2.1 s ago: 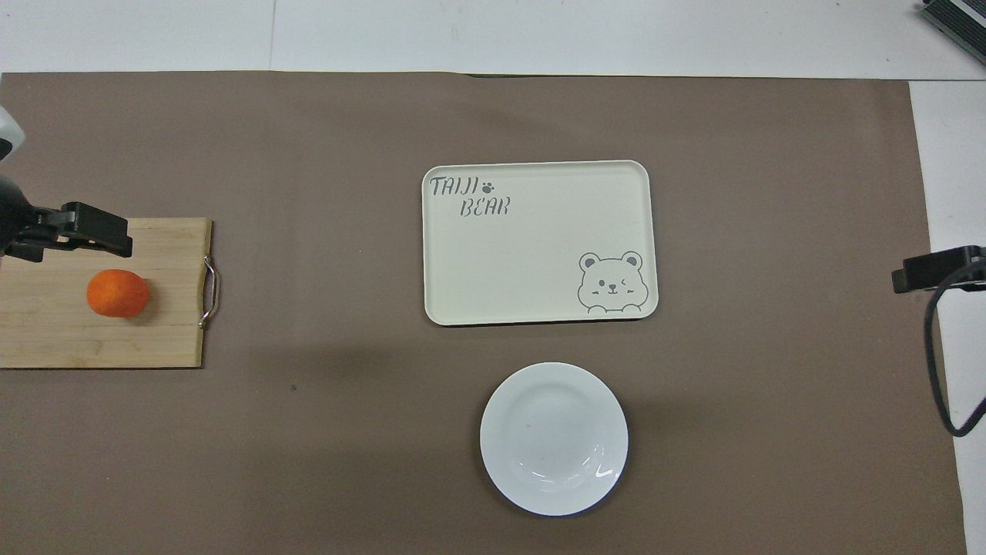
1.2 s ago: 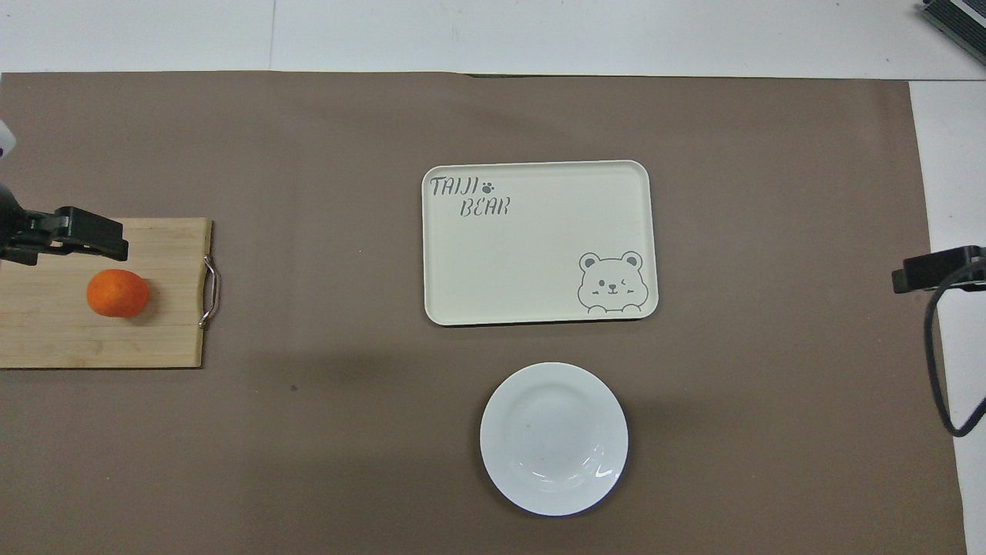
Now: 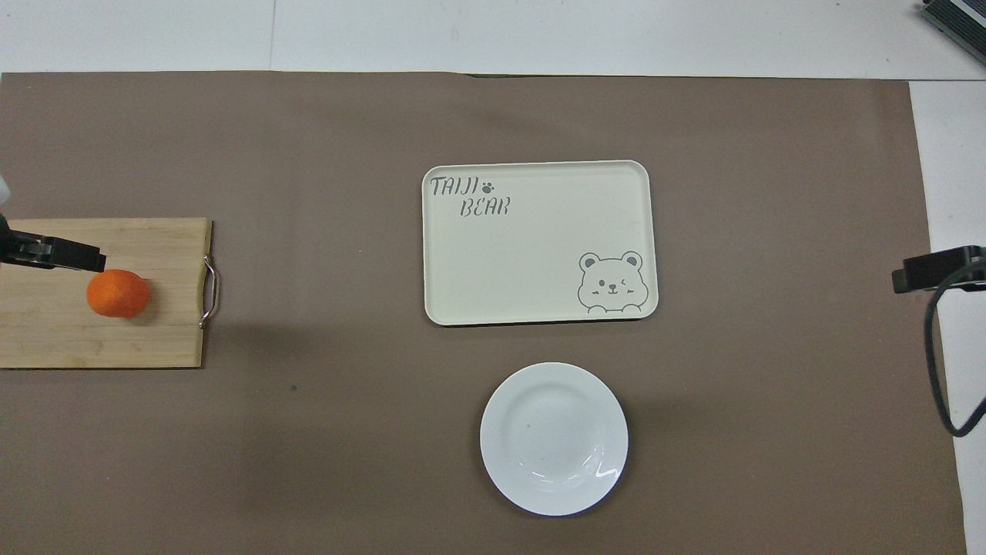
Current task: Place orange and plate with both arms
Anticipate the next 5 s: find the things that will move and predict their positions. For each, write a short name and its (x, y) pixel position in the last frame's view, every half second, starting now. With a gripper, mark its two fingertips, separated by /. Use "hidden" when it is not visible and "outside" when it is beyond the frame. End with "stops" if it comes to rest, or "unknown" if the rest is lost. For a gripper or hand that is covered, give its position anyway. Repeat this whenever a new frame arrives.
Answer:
orange: (117, 293) (117, 293) (117, 293) (117, 293) (119, 290) (113, 279) (93, 258) (72, 240) (67, 248) (174, 264) hidden
robot's left gripper: (94, 261)/(21, 254) (118, 270)/(55, 260) (128, 287)/(71, 279) (140, 302)/(85, 294) (143, 300)/(101, 295) (131, 281)/(87, 275) (119, 254)/(70, 254) (114, 252)/(55, 256) (138, 264)/(76, 266) (260, 287)/(201, 280) (385, 330)/(332, 313)

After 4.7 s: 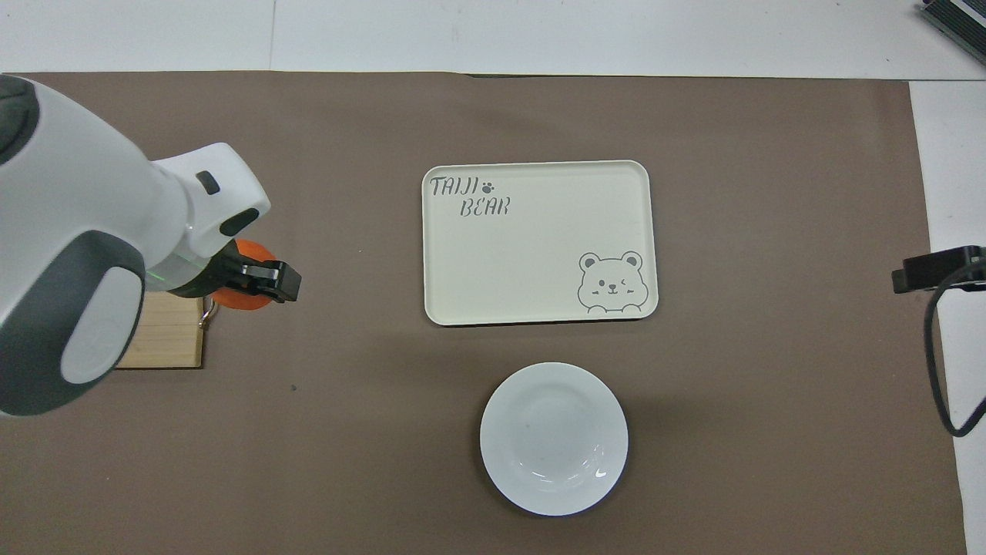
orange: (242, 274) hidden hidden (538, 409) stops
robot's left gripper: (312, 299)/(254, 287) (426, 353)/(376, 334) (502, 387)/(458, 371) (555, 416)/(513, 407) (555, 392)/(497, 386) (470, 302)/(406, 309) (318, 243)/(247, 245) (193, 226)/(119, 233) (120, 251)/(39, 256) (81, 264)/outside (83, 265)/outside
robot's right gripper: outside/(900, 282) outside/(900, 282) outside/(900, 282) outside/(900, 282) outside/(900, 282) outside/(900, 282) outside/(900, 282) outside/(901, 282) outside/(906, 283) (845, 302)/(784, 300) (732, 337)/(696, 335)

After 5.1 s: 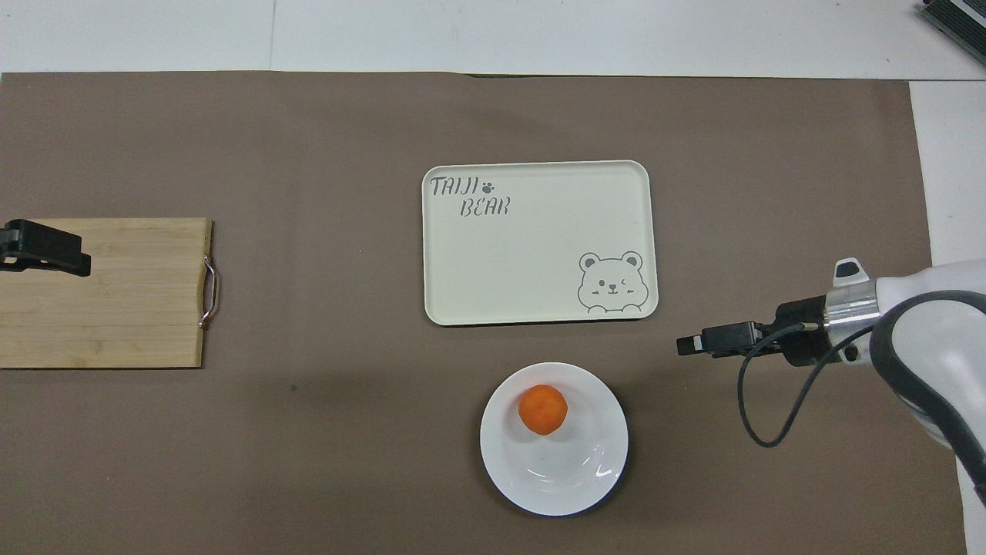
orange: (542, 409) (542, 409) (542, 409) (542, 409) (542, 409) (540, 409) (538, 401) (539, 355) (539, 303) (537, 286) (528, 193)
white plate: (553, 438) (553, 438) (553, 438) (553, 438) (553, 438) (551, 438) (549, 432) (549, 389) (548, 337) (547, 320) (535, 225)
robot's right gripper: (713, 348)/(681, 345) (666, 388)/(646, 391) (642, 425)/(627, 429) (624, 432)/(611, 436) (612, 436)/(597, 440) (601, 436)/(594, 438) (598, 417)/(597, 417) (601, 383)/(600, 384) (598, 322)/(598, 322) (589, 241)/(588, 240) (584, 234)/(583, 233)

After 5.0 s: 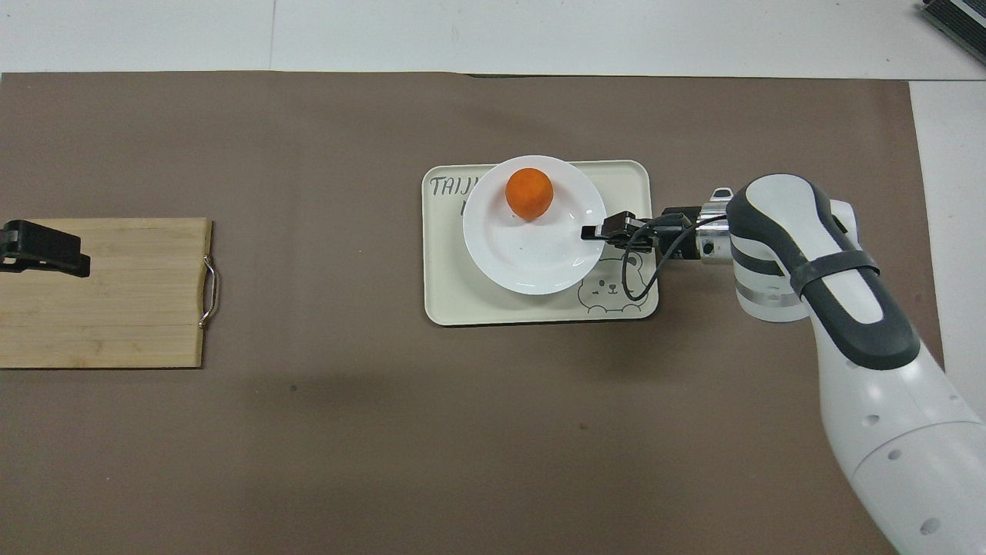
orange: (528, 193) (529, 218) stops
white plate: (535, 225) (536, 249) stops
robot's right gripper: (584, 234)/(583, 233) (585, 257)/(584, 257) (610, 257)/(592, 251) (681, 233)/(642, 231) (757, 248)/(702, 239) (854, 294)/(786, 280) (946, 310)/(878, 300) outside/(929, 275) outside/(953, 291) outside/(929, 296) (972, 289)/(882, 292)

